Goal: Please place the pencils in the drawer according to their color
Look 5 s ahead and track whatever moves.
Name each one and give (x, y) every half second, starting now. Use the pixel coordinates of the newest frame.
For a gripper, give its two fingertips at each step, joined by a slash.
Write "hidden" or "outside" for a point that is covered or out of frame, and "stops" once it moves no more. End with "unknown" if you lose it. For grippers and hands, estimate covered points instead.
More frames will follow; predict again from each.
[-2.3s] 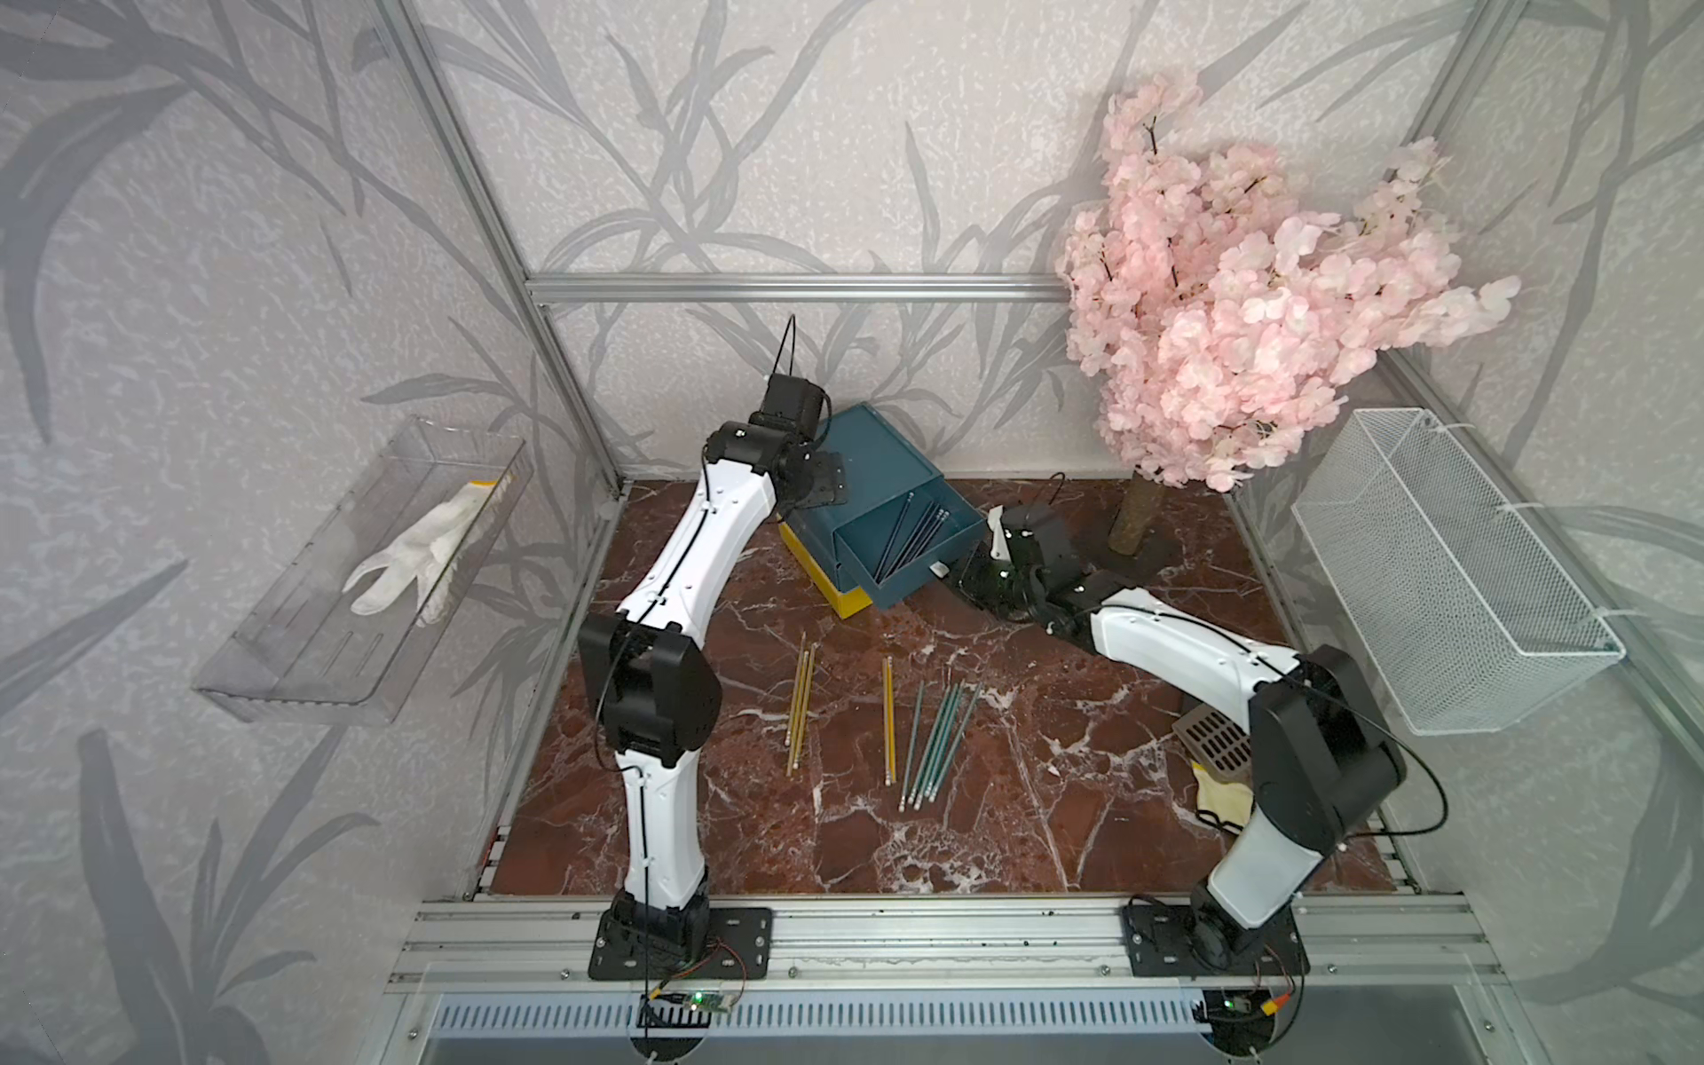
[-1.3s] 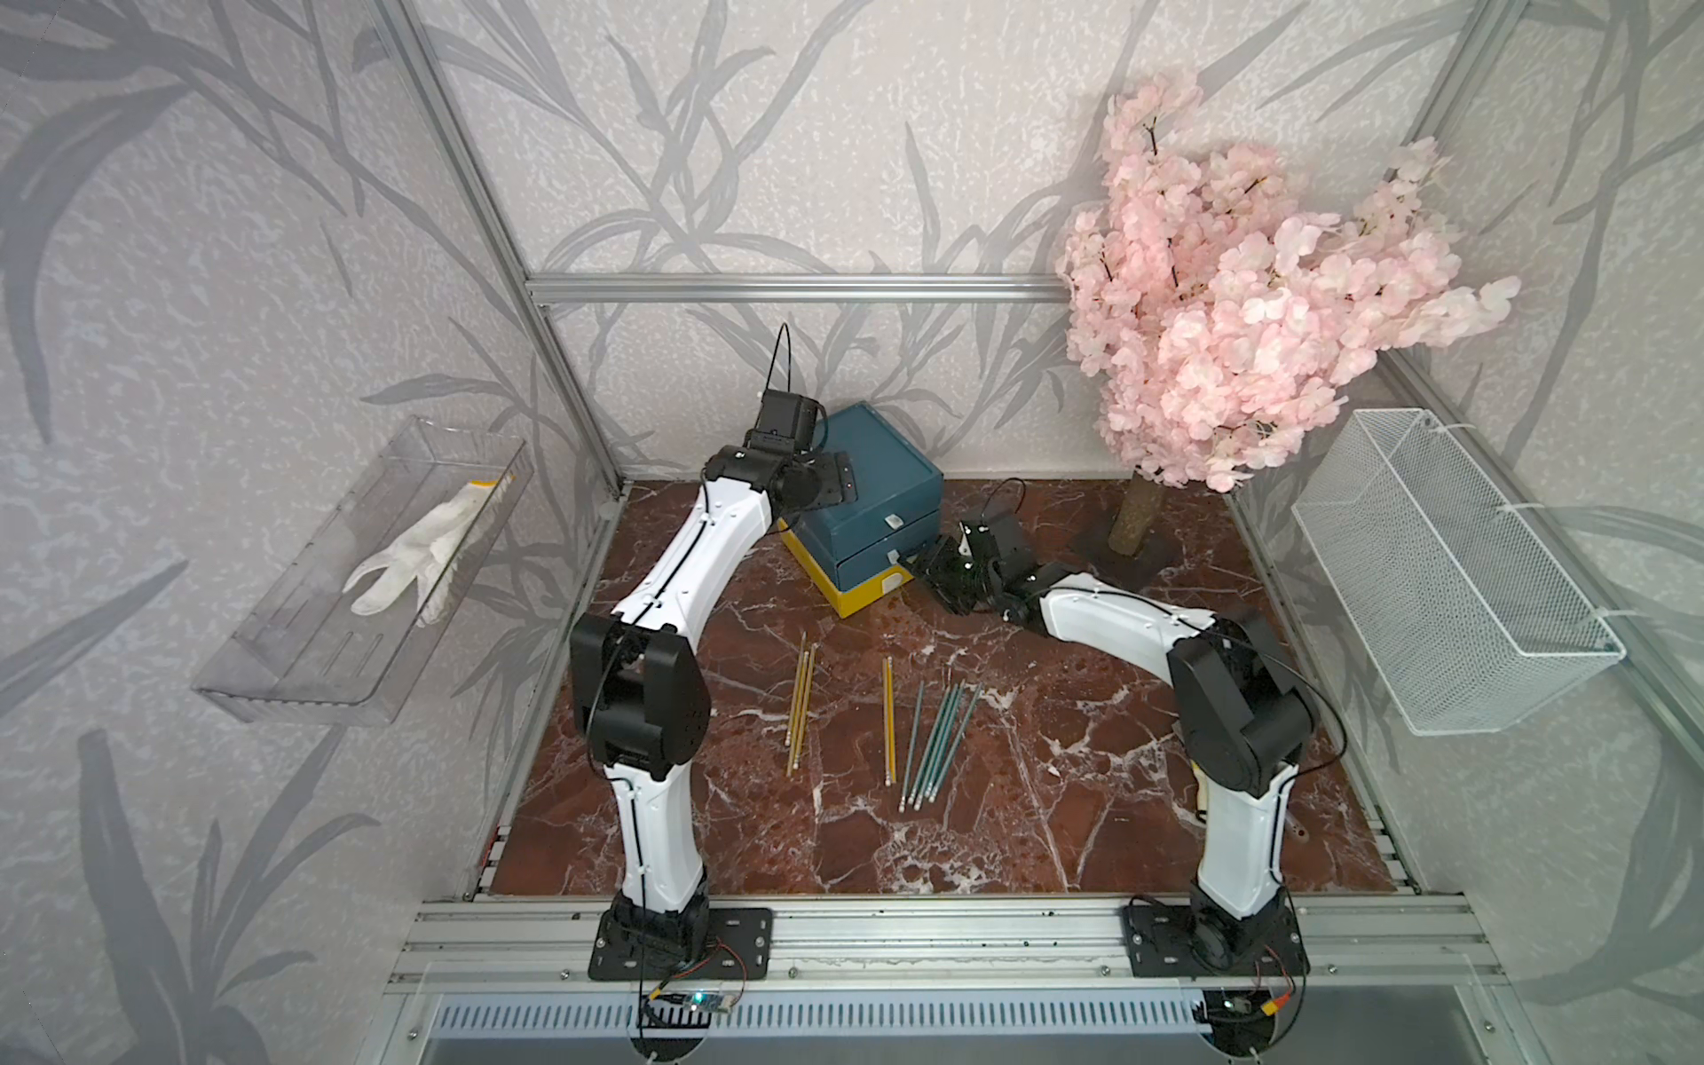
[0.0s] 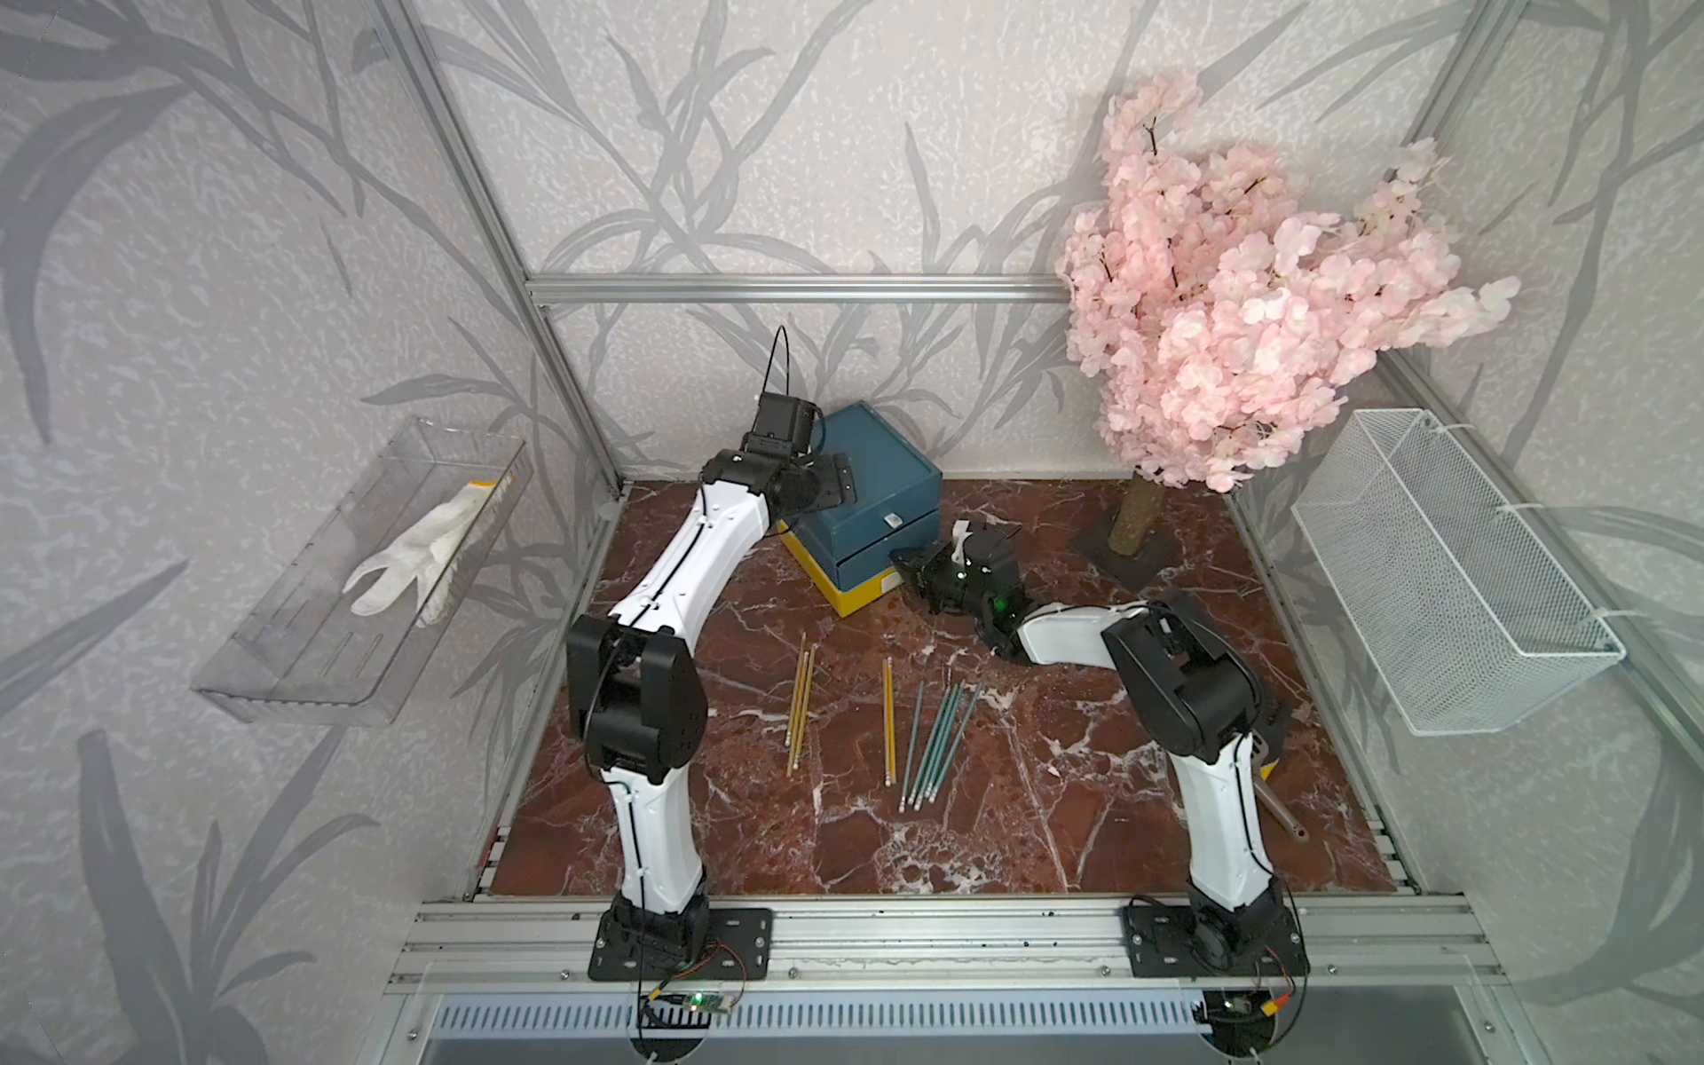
teal lower drawer: (865, 530) (896, 562) (911, 578) stops
green pencil: (948, 745) (948, 745) (948, 745) (948, 745) (948, 745) (948, 745) (953, 747) (969, 753) (981, 755) (1004, 756) (1019, 684)
robot's left gripper: (797, 497)/(850, 485) (797, 497)/(850, 485) (797, 497)/(851, 484) (792, 507)/(854, 491) (741, 579)/(809, 557) (735, 631)/(802, 607) (739, 629)/(806, 605) (741, 629)/(807, 605) (742, 630)/(808, 606) (758, 626)/(822, 603) (806, 621)/(867, 602)
robot's right gripper: (892, 554)/(893, 555) (921, 594)/(921, 596) (935, 614)/(944, 641) (955, 642)/(983, 666) (952, 753)/(994, 757) (940, 772)/(977, 772) (938, 776)/(971, 776) (961, 777)/(989, 779) (976, 777)/(980, 778) (998, 780)/(1003, 781) (1012, 712)/(1016, 714)

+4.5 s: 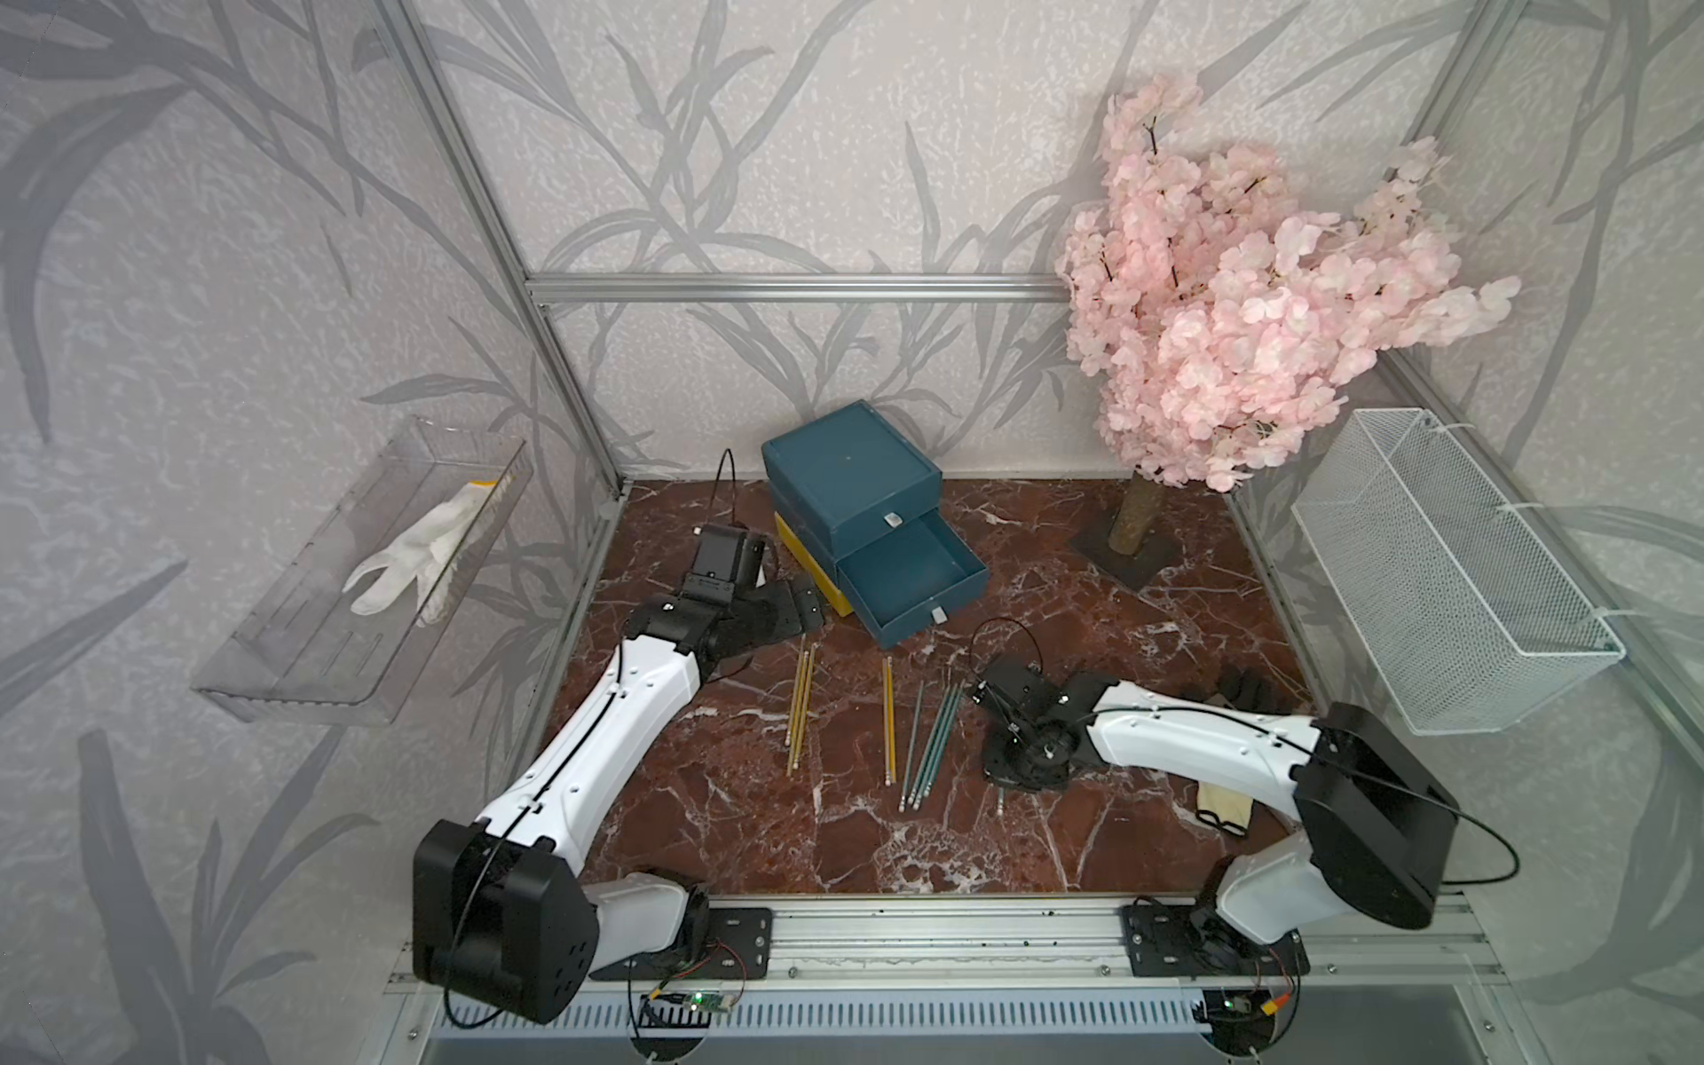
green pencil: (1006, 756) (1020, 679) (950, 570) (928, 558) (911, 566) stops
robot's left gripper: (760, 625)/(824, 602) (807, 621)/(868, 602) (811, 627)/(872, 607) (801, 625)/(863, 604) (800, 625)/(862, 603) (800, 624)/(862, 602) (788, 621)/(851, 597) (786, 635)/(849, 611) stops
robot's right gripper: (999, 778)/(1004, 779) (1010, 703)/(1015, 705) (938, 594)/(942, 596) (916, 561)/(919, 563) (901, 576)/(904, 578) (880, 571)/(905, 584) (870, 629)/(902, 636) (956, 733)/(992, 731) (939, 776)/(971, 773) stops

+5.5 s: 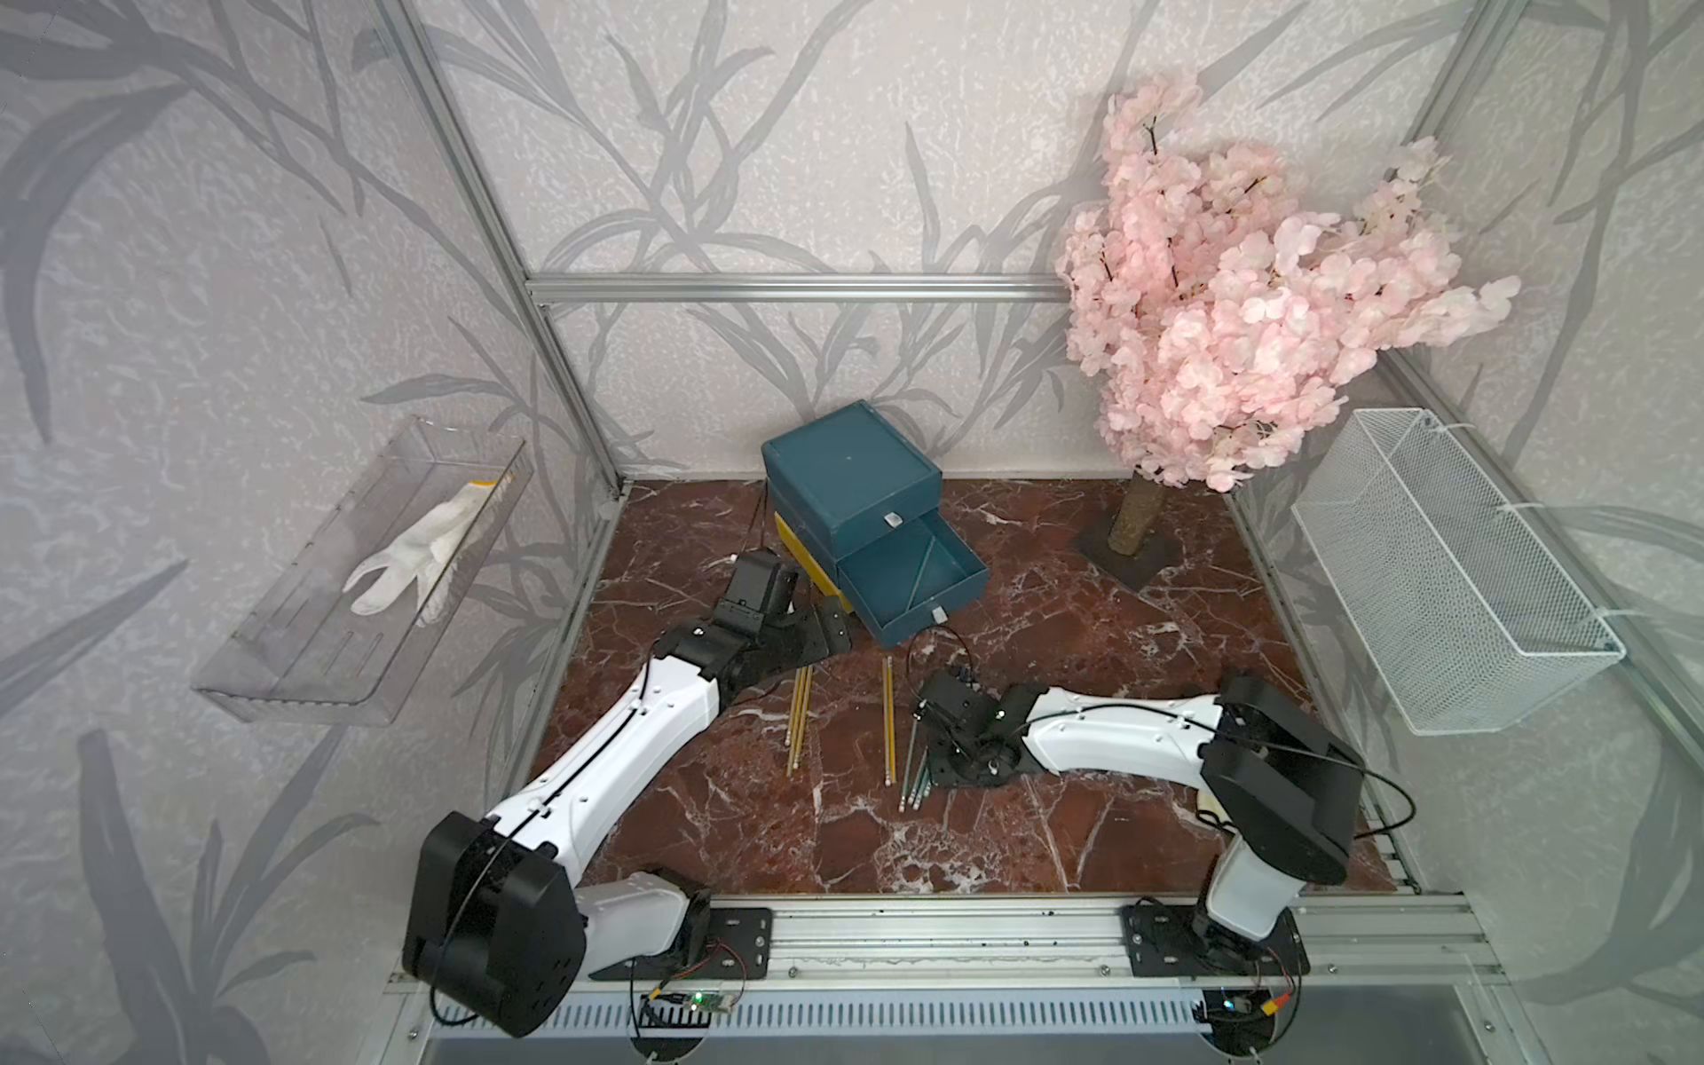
green pencil: (937, 745) (937, 745) (947, 745) (963, 744) (972, 742) (985, 739) (998, 735) (976, 680) (944, 611) (919, 556) (913, 562)
robot's left gripper: (789, 649)/(851, 625) (789, 649)/(851, 625) (789, 650)/(850, 626) (789, 651)/(850, 627) (788, 654)/(850, 630) (788, 654)/(850, 630) (795, 651)/(857, 628) (823, 648)/(883, 626) (823, 627)/(882, 602) (800, 614)/(858, 585) (800, 614)/(858, 585)
robot's right gripper: (936, 769)/(962, 769) (931, 766)/(956, 765) (936, 768)/(959, 767) (954, 765)/(976, 766) (958, 767)/(973, 767) (962, 765)/(967, 765) (988, 764)/(993, 766) (990, 711)/(994, 713) (930, 614)/(933, 616) (907, 569)/(910, 571) (901, 579)/(904, 581)

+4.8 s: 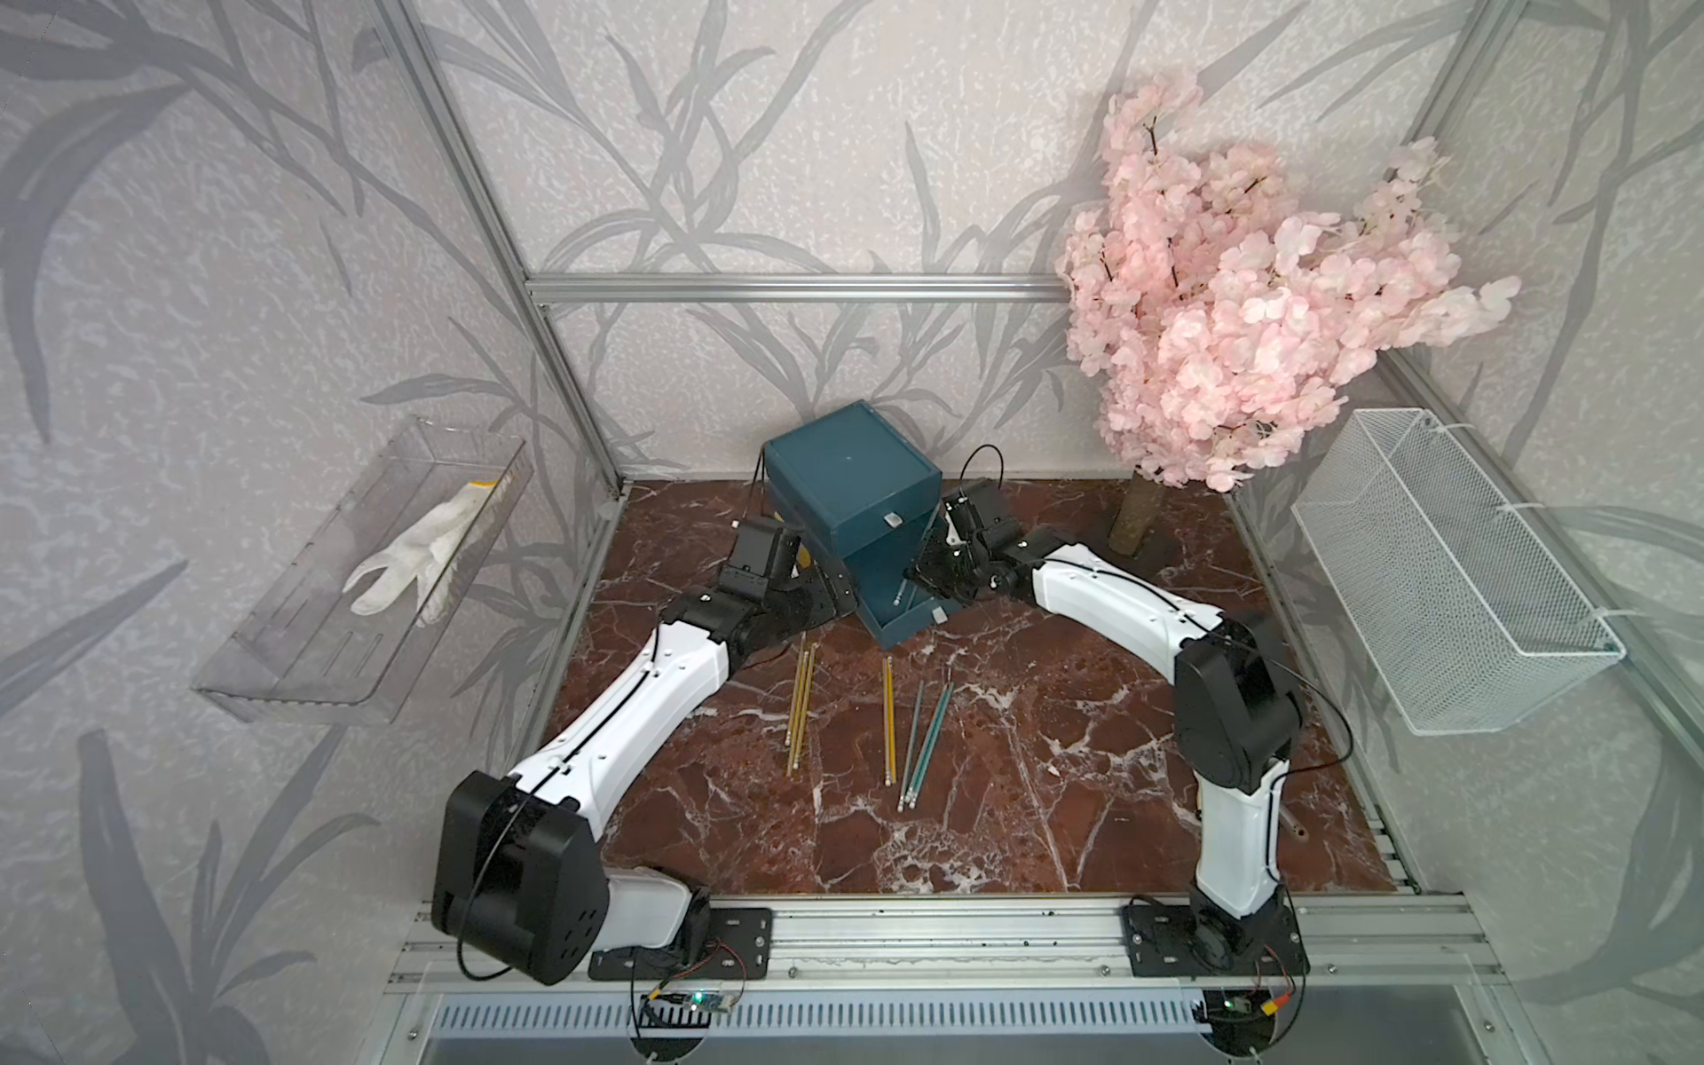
green pencil: (929, 745) (929, 745) (929, 745) (929, 745) (929, 745) (929, 745) (946, 752) (955, 753) (960, 751) (980, 753) (1004, 715)
robot's left gripper: (800, 614)/(858, 585) (800, 614)/(858, 585) (797, 628)/(856, 601) (792, 648)/(852, 621) (791, 656)/(850, 630) (790, 662)/(850, 636) (789, 661)/(849, 635) (790, 661)/(849, 635) (790, 660)/(850, 634) (797, 662)/(856, 636) (815, 660)/(873, 635)
robot's right gripper: (904, 573)/(907, 576) (884, 568)/(906, 582) (896, 576)/(922, 588) (925, 715)/(955, 720) (925, 760)/(947, 761) (918, 762)/(937, 762) (935, 768)/(953, 768) (948, 764)/(965, 765) (956, 764)/(961, 764) (967, 764)/(972, 765) (999, 728)/(1003, 730)

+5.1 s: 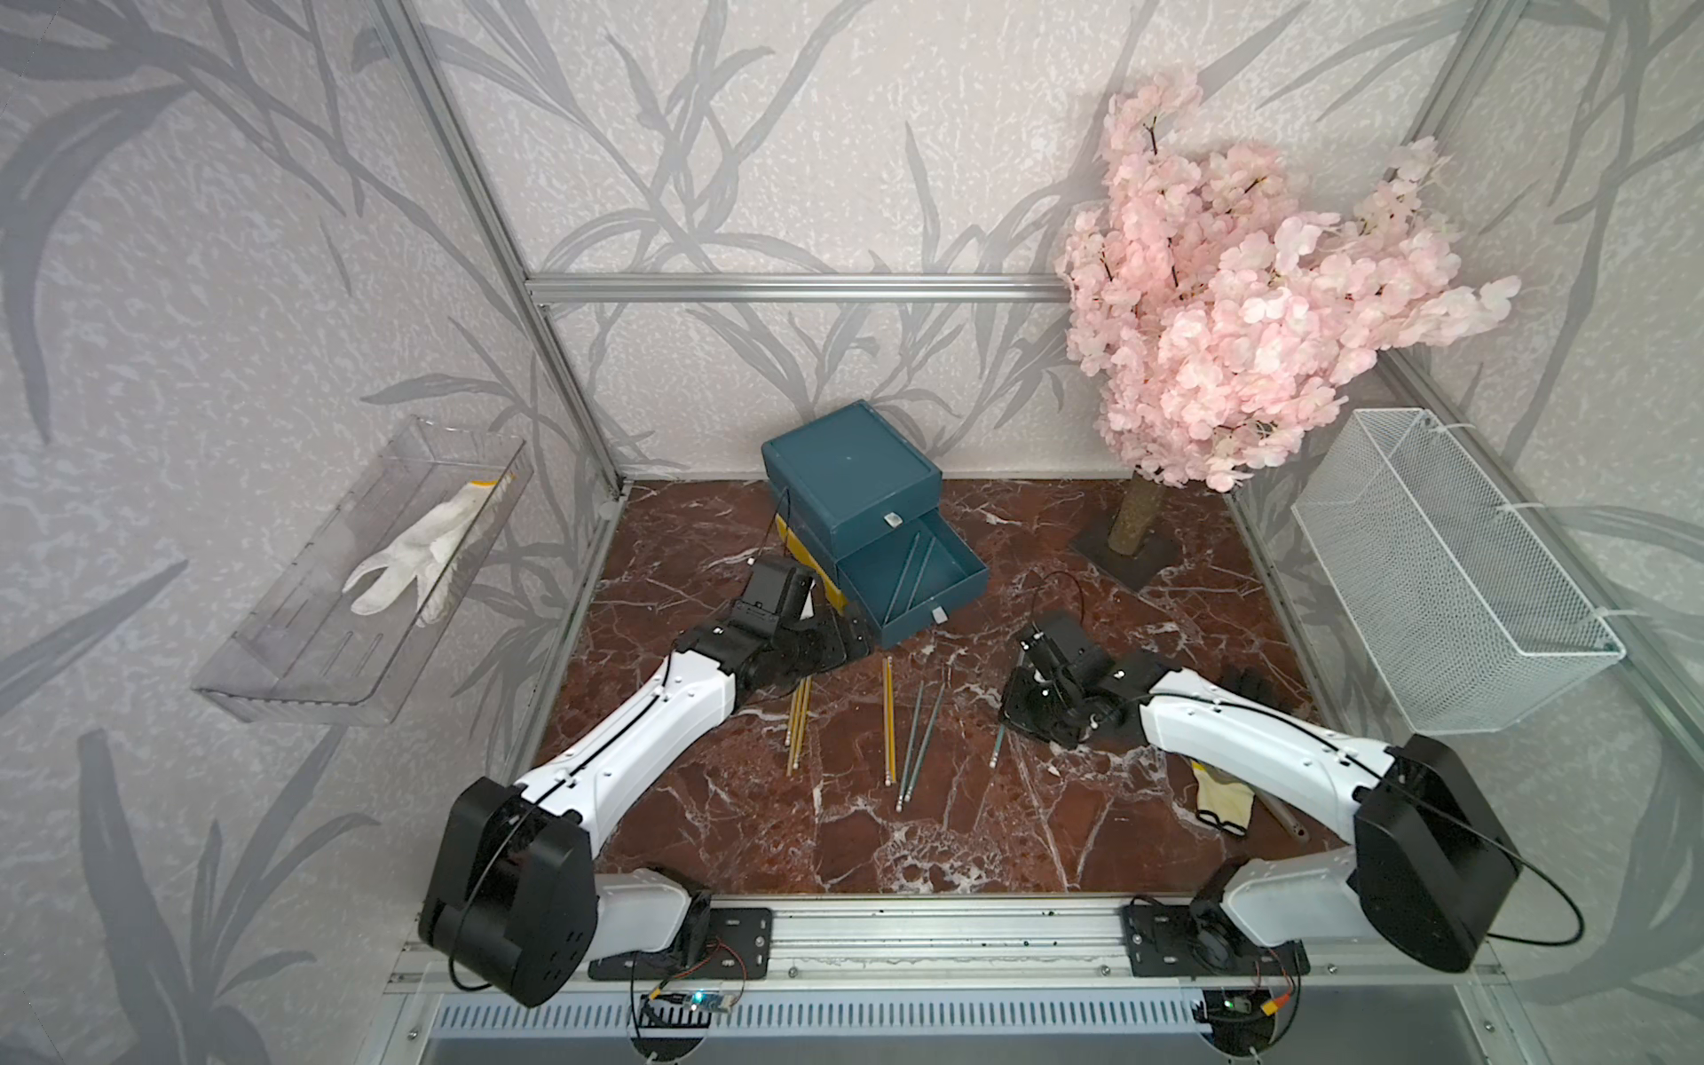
green pencil: (1009, 706) (961, 627) (929, 567) (920, 551) (910, 568) stops
robot's left gripper: (818, 658)/(875, 633) (821, 646)/(877, 618) (790, 626)/(844, 592) (791, 625)/(844, 591) (792, 627)/(845, 593) (790, 633)/(844, 599) (781, 651)/(838, 621) (784, 665)/(842, 637) stops
robot's right gripper: (1002, 717)/(1006, 720) (957, 625)/(961, 628) (921, 574)/(924, 576) (913, 557)/(916, 559) (890, 573)/(907, 583) (890, 567)/(912, 576) (907, 678)/(933, 680) (919, 762)/(943, 759) (908, 760)/(931, 756) (909, 764)/(929, 761) (939, 762)/(957, 760)

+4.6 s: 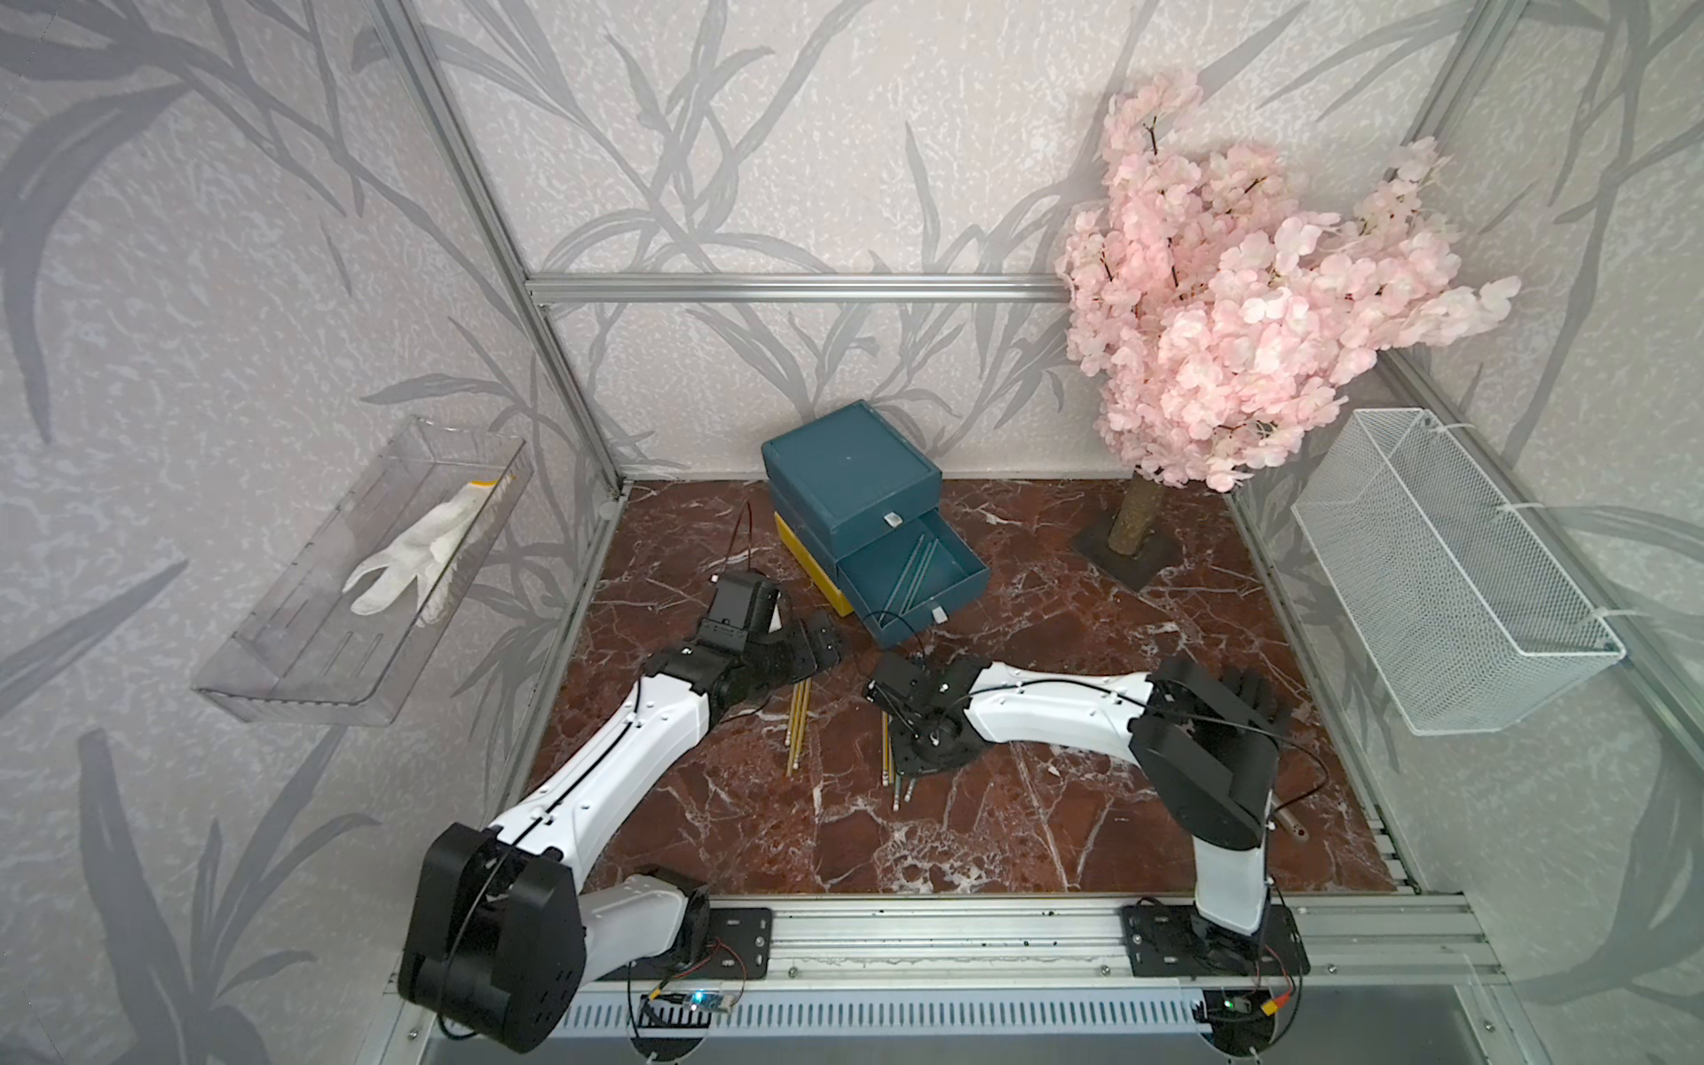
green pencil: (921, 743) (944, 743) (956, 741) (966, 740) (977, 711) (973, 655) (923, 583) (915, 562) (911, 570) stops
robot's left gripper: (788, 669)/(845, 641) (788, 669)/(845, 641) (789, 670)/(846, 642) (789, 670)/(846, 642) (796, 662)/(851, 631) (810, 653)/(860, 617) (815, 629)/(864, 592) (814, 630)/(863, 594) (813, 629)/(862, 593) (807, 634)/(858, 599) (790, 650)/(844, 618)
robot's right gripper: (911, 764)/(930, 761) (947, 761)/(965, 759) (959, 758)/(963, 758) (961, 757)/(965, 757) (987, 742)/(991, 743) (962, 662)/(966, 664) (912, 598)/(916, 601) (905, 569)/(909, 571) (896, 574)/(912, 585) (894, 577)/(915, 586) (898, 705)/(923, 704)

